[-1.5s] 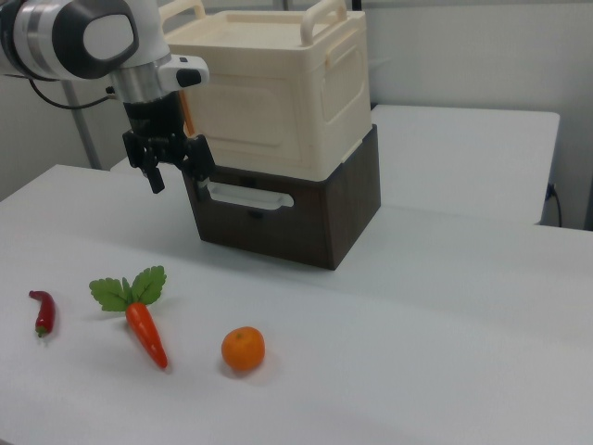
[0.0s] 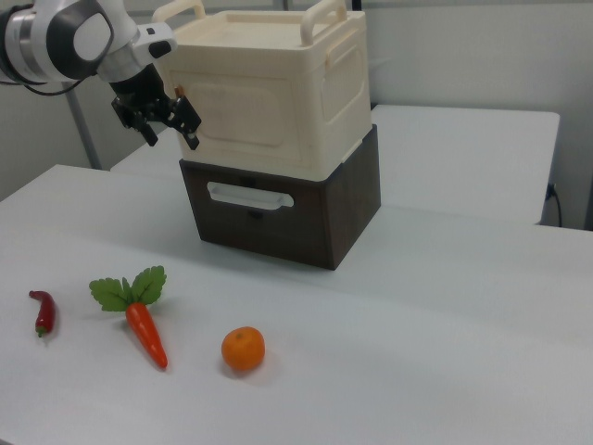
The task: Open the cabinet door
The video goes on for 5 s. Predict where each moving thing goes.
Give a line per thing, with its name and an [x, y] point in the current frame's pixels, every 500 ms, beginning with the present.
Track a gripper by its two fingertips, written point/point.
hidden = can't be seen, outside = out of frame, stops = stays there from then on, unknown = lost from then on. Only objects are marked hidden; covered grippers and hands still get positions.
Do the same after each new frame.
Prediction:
gripper: [195, 147]/[157, 145] [195, 121]/[157, 120] [194, 119]/[159, 117] [193, 120]/[171, 120] [189, 121]/[177, 121] [193, 120]/[180, 120] [188, 120]/[183, 120] [188, 120]/[182, 120] [177, 126]/[170, 125] [180, 113]/[150, 112] [169, 71]/[133, 70]

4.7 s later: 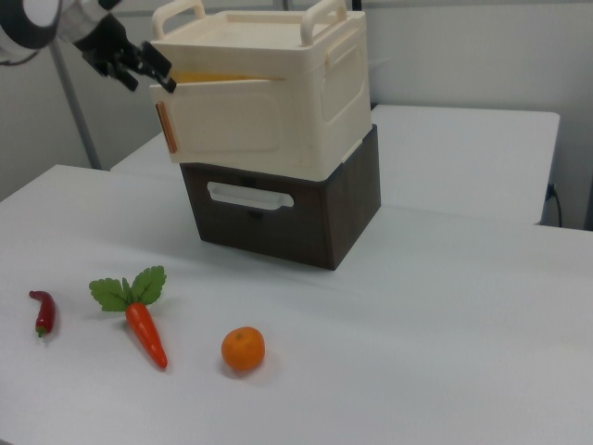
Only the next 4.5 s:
cream cabinet door with copper handle: [227, 122] [226, 123] [225, 124] [229, 135] [233, 145] [239, 151] [246, 154] [251, 157] stops
gripper: [173, 89]/[138, 88] [170, 65]/[134, 64] [179, 85]/[145, 84] [178, 110]/[143, 112] [188, 133]/[151, 137] [190, 154]/[151, 152] [200, 188]/[161, 183] [201, 204]/[162, 197] stops

